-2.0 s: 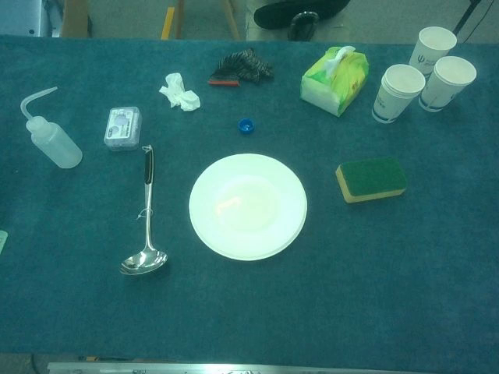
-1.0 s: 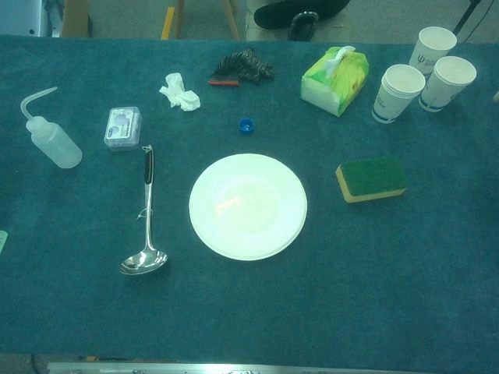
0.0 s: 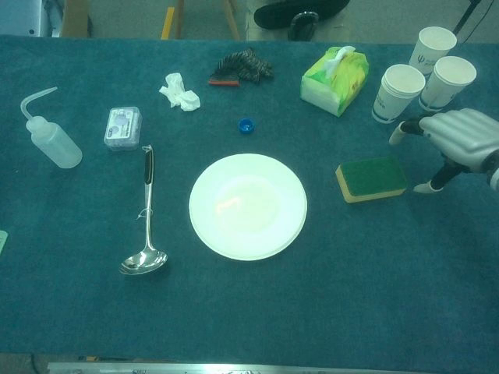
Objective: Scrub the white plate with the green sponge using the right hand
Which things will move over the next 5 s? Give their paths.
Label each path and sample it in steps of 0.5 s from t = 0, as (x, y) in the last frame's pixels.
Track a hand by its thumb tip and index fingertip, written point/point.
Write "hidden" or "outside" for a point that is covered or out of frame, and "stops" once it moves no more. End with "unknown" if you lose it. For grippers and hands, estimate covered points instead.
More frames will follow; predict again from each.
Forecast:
green and yellow sponge: (371, 179) (371, 179) (371, 179) (359, 168) (323, 157) (290, 171) (272, 183) (255, 192) (244, 193) (248, 193) (255, 189)
five-fingered robot hand: (416, 189)/(392, 143) (400, 196)/(376, 150) (388, 199)/(367, 158) (375, 186)/(357, 147) (344, 173)/(320, 136) (310, 185)/(283, 153) (293, 191)/(264, 163) (276, 197)/(247, 171) (265, 198)/(237, 174) (268, 196)/(241, 173) (277, 192)/(248, 169)

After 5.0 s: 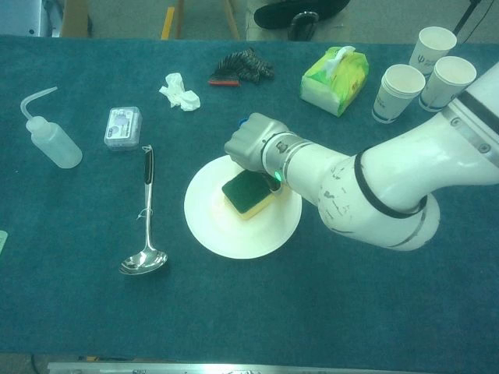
green and yellow sponge: (255, 189) (241, 197) (265, 185) (252, 192) (259, 188) (266, 180) (254, 184) (267, 182) (290, 157) (352, 153) (363, 168)
white plate: (242, 206) (234, 211) (256, 199) (256, 199) (256, 199) (256, 199) (257, 199) (264, 197) stops
five-fingered robot hand: (277, 192)/(248, 169) (263, 200)/(234, 178) (286, 189)/(258, 166) (273, 194)/(245, 172) (281, 191)/(252, 168) (289, 183)/(260, 159) (276, 187)/(247, 163) (288, 187)/(260, 161) (313, 166)/(283, 137) (376, 167)/(349, 132) (378, 178)/(335, 118)

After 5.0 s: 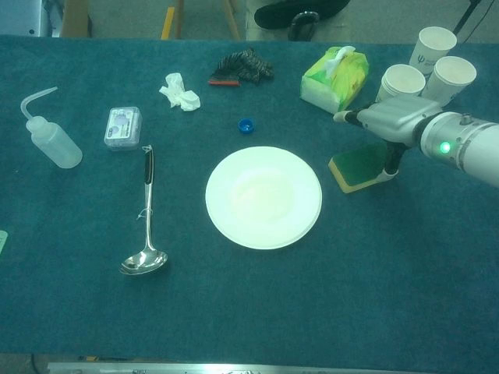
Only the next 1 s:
robot's right hand: (366, 146) (427, 101) outside

